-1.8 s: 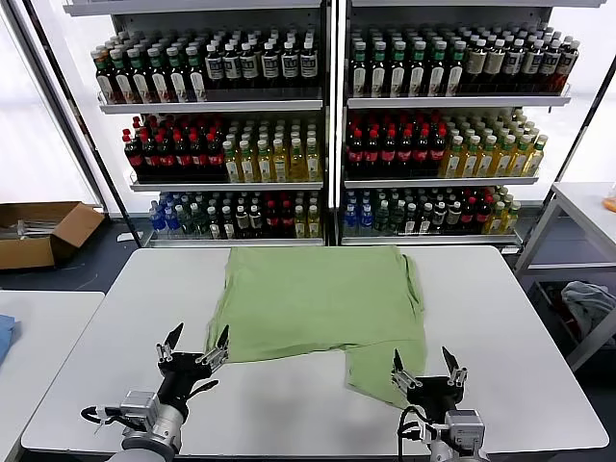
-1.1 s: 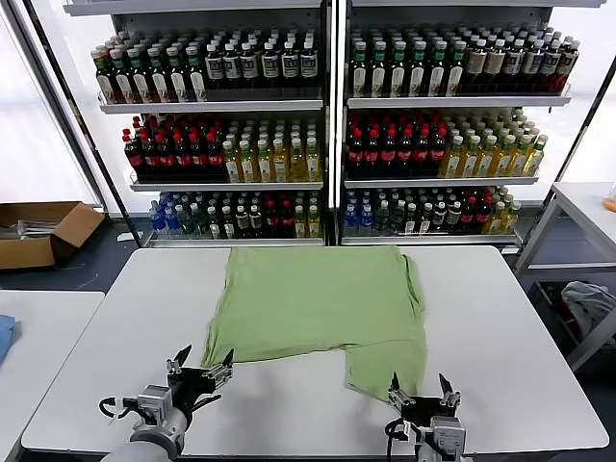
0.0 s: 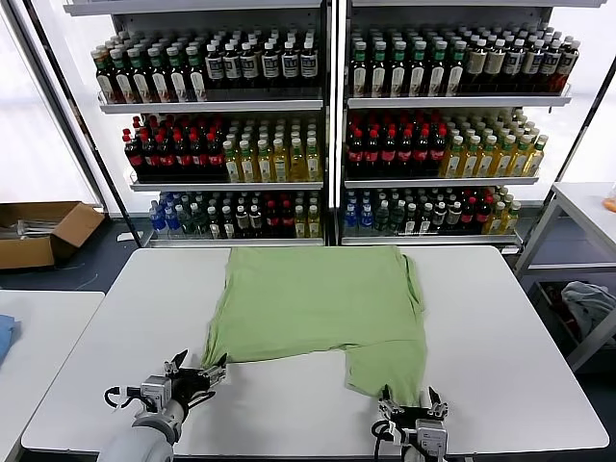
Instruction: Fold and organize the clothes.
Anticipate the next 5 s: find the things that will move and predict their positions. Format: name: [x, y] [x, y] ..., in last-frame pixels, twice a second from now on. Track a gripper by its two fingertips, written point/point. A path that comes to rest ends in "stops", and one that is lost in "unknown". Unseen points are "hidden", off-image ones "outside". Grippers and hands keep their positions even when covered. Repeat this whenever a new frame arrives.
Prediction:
green polo shirt: [322, 309] [322, 309] [323, 310] [323, 309] [320, 290] [319, 284] stops
robot's left gripper: [189, 353]/[226, 356] [209, 359]/[227, 361] [220, 363]/[222, 364] [219, 351]/[221, 351] [214, 319]/[216, 319] [221, 294]/[223, 294] [227, 287]/[229, 287] [220, 283]/[229, 282] [206, 287]/[236, 285] [208, 298]/[242, 297] [206, 302]/[240, 301]
robot's right gripper: [428, 390]/[386, 387] [417, 391]/[391, 390] [407, 388]/[403, 388] [414, 351]/[411, 351] [417, 302]/[414, 302] [401, 274]/[398, 274] [391, 270]/[389, 270] [391, 265]/[378, 264] [411, 267]/[378, 263] [433, 293]/[398, 287] [434, 302]/[399, 297]

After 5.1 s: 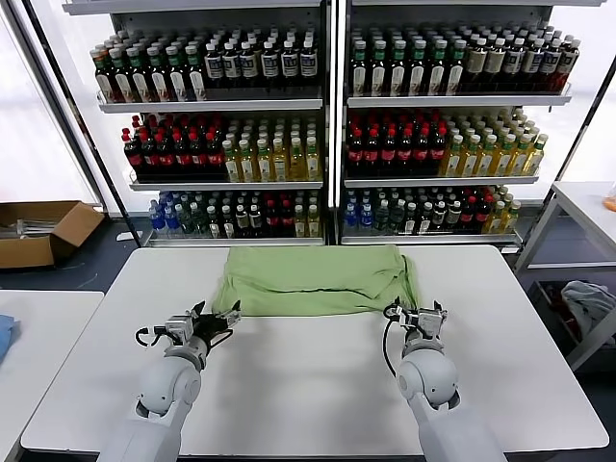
green polo shirt: [319, 281] [319, 281] [321, 285] [324, 288] [329, 304] [339, 333] [344, 346] stops
robot's left gripper: [206, 303]/[239, 302] [211, 310]/[237, 310] [220, 312]/[226, 312] [221, 313]/[223, 313] [212, 337]/[214, 337] [215, 395]/[221, 396] [196, 389]/[229, 392] [190, 364]/[232, 368] [194, 346]/[234, 350] [203, 314]/[239, 320] [215, 290]/[248, 296]
robot's right gripper: [434, 303]/[399, 298] [425, 310]/[403, 307] [417, 316]/[414, 316] [422, 319]/[419, 319] [443, 346]/[439, 345] [469, 387]/[455, 384] [489, 378]/[447, 373] [482, 354]/[439, 352] [460, 321]/[421, 320] [440, 276]/[404, 274] [416, 255]/[384, 252]

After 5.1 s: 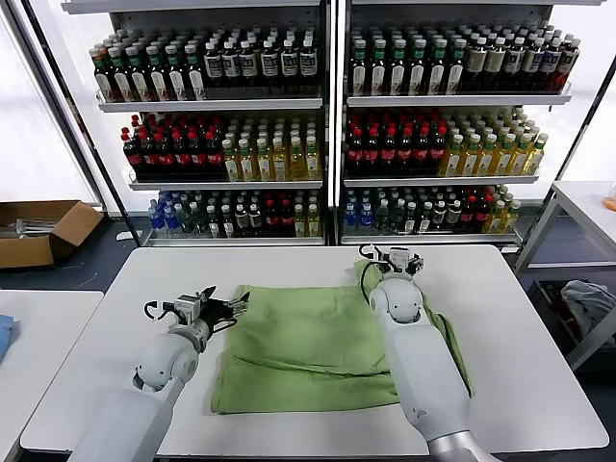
green polo shirt: [344, 346] [344, 346] [342, 346] [339, 346] [336, 346] [333, 344] [331, 342] [329, 351] [328, 362] stops
robot's left gripper: [216, 287]/[248, 293] [221, 280]/[252, 285] [224, 286]/[254, 290] [236, 292]/[249, 295] [242, 294]/[244, 294] [242, 286]/[244, 286] [233, 286]/[235, 286] [230, 300]/[232, 301] [230, 327]/[232, 327] [231, 344]/[233, 345] [221, 340]/[242, 345]
robot's right gripper: [412, 255]/[381, 252] [408, 259]/[378, 255] [404, 263]/[374, 260] [397, 268]/[380, 266] [390, 273]/[388, 272] [400, 265]/[398, 264] [409, 253]/[407, 252] [421, 277]/[418, 277] [436, 316]/[434, 316] [437, 339]/[434, 338] [445, 349]/[426, 346]

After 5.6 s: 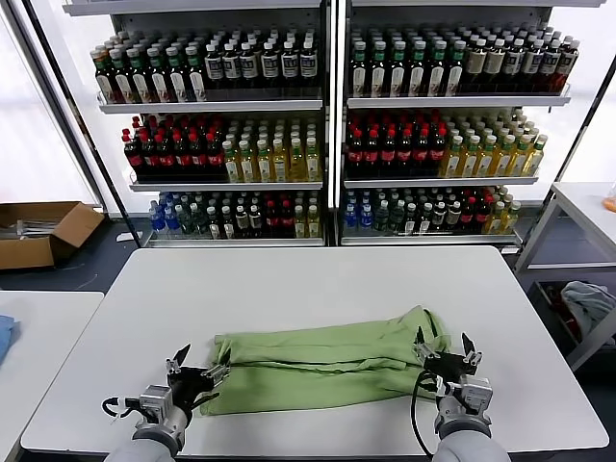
green polo shirt: [327, 366] [329, 366] [330, 366] [321, 366] [246, 362] [154, 355] [192, 359] [201, 357] [209, 355] [218, 353] [218, 357]
robot's left gripper: [191, 347]/[229, 350] [196, 358]/[233, 356] [210, 361]/[229, 360] [212, 358]/[215, 357] [133, 339]/[135, 339] [44, 315]/[47, 315] [144, 329]/[147, 329] [214, 337]/[216, 337] [238, 332]/[240, 333] [246, 323]/[248, 323] [265, 339]/[274, 340]
robot's right gripper: [463, 334]/[421, 327] [466, 331]/[423, 324] [468, 329]/[424, 322] [468, 326]/[425, 318] [468, 319]/[425, 311] [465, 318]/[422, 310] [477, 327]/[432, 318] [489, 337]/[443, 327] [491, 346]/[445, 335] [485, 348]/[439, 338] [482, 350]/[436, 340]

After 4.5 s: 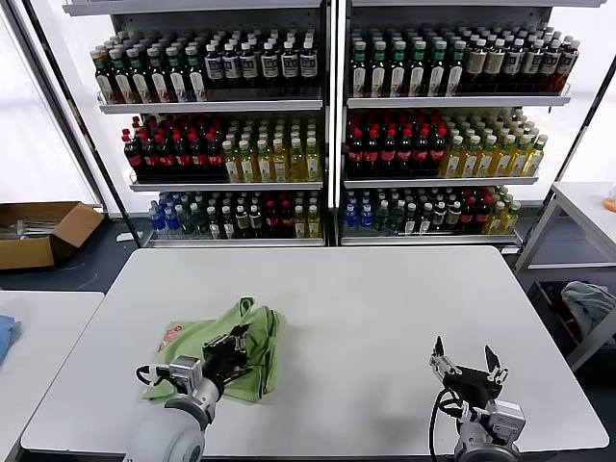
green polo shirt: [218, 353] [218, 357] [219, 357] [219, 357] [219, 357] [220, 357] [210, 353] [155, 338] [100, 323] [75, 315] [171, 337]
robot's left gripper: [246, 323]/[248, 323] [265, 339]/[274, 340] [259, 325]/[287, 321] [164, 316]/[203, 313] [151, 338]/[189, 334] [158, 350]/[194, 345] [175, 355]/[193, 352] [176, 349]/[179, 349] [70, 317]/[73, 316] [66, 284]/[69, 284] [212, 327]/[215, 328]
robot's right gripper: [485, 348]/[439, 338] [482, 350]/[436, 340] [476, 344]/[432, 335] [459, 332]/[416, 325] [453, 328]/[411, 321] [450, 330]/[408, 324] [451, 328]/[409, 321] [453, 324]/[411, 318] [450, 322]/[408, 316] [459, 328]/[416, 321] [475, 344]/[432, 335]

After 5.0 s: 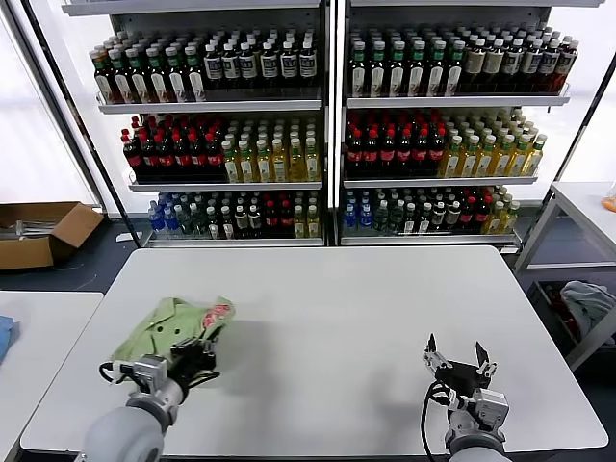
green polo shirt: [171, 337] [217, 339] [237, 343] [244, 346] [244, 346] [244, 346] [247, 345] [258, 342] [300, 335] [324, 331] [324, 331]
robot's left gripper: [212, 327]/[215, 328] [252, 311]/[258, 312] [236, 291]/[265, 292] [192, 303]/[232, 310] [175, 325]/[213, 337] [166, 320]/[205, 329] [161, 310]/[201, 313] [163, 308]/[203, 308] [177, 311]/[217, 310] [184, 318]/[225, 317] [187, 324]/[227, 323]
robot's right gripper: [475, 344]/[432, 335] [468, 350]/[425, 341] [414, 344]/[375, 337] [351, 337]/[317, 328] [327, 336]/[295, 327] [312, 343]/[285, 337] [298, 349]/[291, 348] [318, 336]/[315, 336] [385, 315]/[379, 316] [386, 328]/[358, 331] [387, 346]/[348, 347]

